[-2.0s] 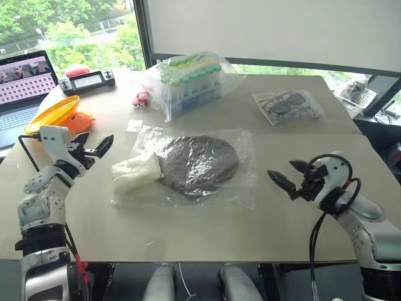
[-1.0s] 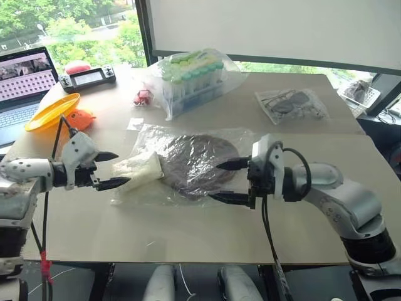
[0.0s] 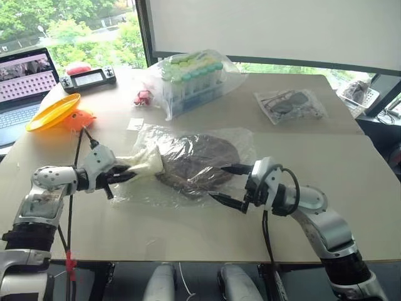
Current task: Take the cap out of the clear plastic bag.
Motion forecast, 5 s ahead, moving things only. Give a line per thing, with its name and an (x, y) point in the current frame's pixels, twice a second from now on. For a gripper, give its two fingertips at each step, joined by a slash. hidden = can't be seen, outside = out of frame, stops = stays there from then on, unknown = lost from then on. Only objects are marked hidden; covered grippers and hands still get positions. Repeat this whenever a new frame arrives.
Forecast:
white tissue pack: (139, 164) (100, 149) (61, 135) (49, 133) (46, 136) (43, 138) (37, 140) (42, 141) (55, 142) (53, 141) (44, 138)
clear plastic bag: (188, 167) (189, 167) (191, 166) (189, 167) (186, 167) (183, 168) (178, 168) (179, 168) (184, 168) (186, 169) (200, 177)
brown cap: (196, 166) (197, 165) (198, 164) (196, 165) (193, 165) (189, 165) (185, 165) (186, 165) (191, 167) (194, 167) (205, 169)
left gripper: (137, 174)/(132, 167) (99, 149)/(93, 144) (60, 124)/(53, 121) (78, 138)/(50, 131) (96, 175)/(77, 165) (105, 202)/(90, 191) (101, 206)/(86, 193) (100, 207)/(85, 194) (102, 205)/(86, 192) (108, 203)/(91, 189) (122, 198)/(108, 185)
right gripper: (209, 194)/(220, 168) (208, 195)/(219, 169) (206, 195)/(218, 171) (205, 198)/(217, 173) (203, 202)/(214, 176) (178, 202)/(190, 177) (140, 211)/(150, 187) (135, 213)/(142, 198) (143, 203)/(146, 198) (153, 201)/(155, 198) (191, 219)/(192, 216)

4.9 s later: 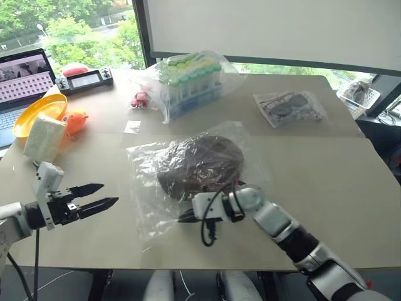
white tissue pack: (44, 138) (44, 138) (49, 136) (52, 136) (54, 135) (58, 134) (62, 133) (55, 135) stops
clear plastic bag: (195, 176) (217, 181) (229, 165) (231, 167) (232, 169) (234, 170) (236, 170) (231, 168) (233, 155) (229, 166) (226, 171)
brown cap: (201, 168) (222, 171) (234, 158) (234, 156) (234, 156) (236, 156) (238, 156) (232, 156) (230, 154) (232, 157) (231, 157)
left gripper: (119, 198)/(104, 185) (134, 198)/(123, 183) (167, 207)/(159, 187) (177, 209)/(171, 185) (181, 208)/(177, 185) (192, 204)/(190, 189) (203, 200)/(202, 193) (197, 198)/(196, 194) (192, 157)/(190, 152) (195, 174)/(196, 161) (190, 188)/(194, 164)
right gripper: (177, 221)/(179, 218) (246, 214)/(246, 210) (264, 188)/(264, 185) (270, 192)/(274, 177) (264, 193)/(273, 171) (248, 198)/(259, 176) (233, 203)/(245, 181) (229, 204)/(242, 182) stops

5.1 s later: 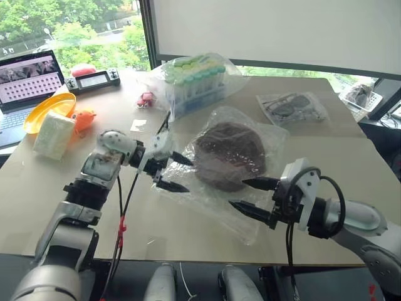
clear plastic bag: (226, 172) (227, 172) (228, 172) (228, 172) (228, 172) (228, 172) (228, 172) (230, 172) (231, 170) (234, 168) (241, 163)
brown cap: (231, 157) (231, 157) (231, 157) (231, 157) (231, 157) (231, 157) (231, 157) (231, 157) (231, 157) (233, 156) (238, 155)
left gripper: (189, 191)/(194, 165) (192, 206)/(196, 181) (190, 198)/(194, 173) (188, 201)/(190, 189) (180, 202)/(183, 185) (167, 202)/(172, 174) (183, 194)/(185, 166) (187, 192)/(190, 168) (190, 183)/(193, 176) (196, 179)/(196, 176) (212, 156)/(213, 152)
right gripper: (229, 201)/(241, 181) (229, 204)/(242, 184) (229, 204)/(242, 184) (229, 205)/(242, 185) (228, 205)/(242, 185) (229, 204)/(243, 184) (228, 205)/(242, 185) (228, 206)/(243, 187) (227, 204)/(241, 186) (217, 204)/(229, 181) (207, 206)/(215, 182)

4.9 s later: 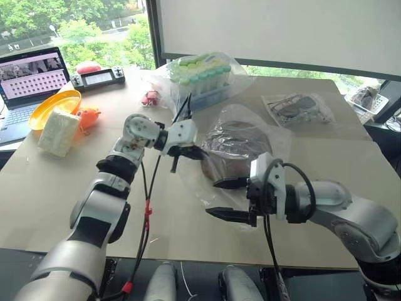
clear plastic bag: (238, 165) (254, 157) (258, 154) (261, 153) (261, 153) (254, 154) (252, 158) (246, 159) (235, 159) (230, 161) (229, 162)
brown cap: (236, 155) (247, 154) (254, 153) (258, 153) (258, 157) (249, 167) (247, 173) (305, 115) (298, 119) (271, 157) (271, 163)
left gripper: (207, 159)/(208, 155) (231, 147)/(232, 142) (241, 149)/(241, 143) (245, 150)/(246, 143) (242, 154)/(243, 148) (235, 162)/(235, 158) (229, 167)/(230, 164) (217, 166)/(218, 163) (207, 169)/(208, 165) (205, 182)/(205, 166) (199, 175)/(193, 153)
right gripper: (206, 210)/(213, 185) (211, 192)/(223, 172) (226, 185)/(238, 166) (233, 179)/(241, 166) (234, 176)/(238, 172) (233, 183)/(236, 179) (253, 163)/(256, 157) (329, 98)/(333, 92) (291, 122)/(295, 117) (238, 177)/(244, 169) (250, 176)/(271, 164)

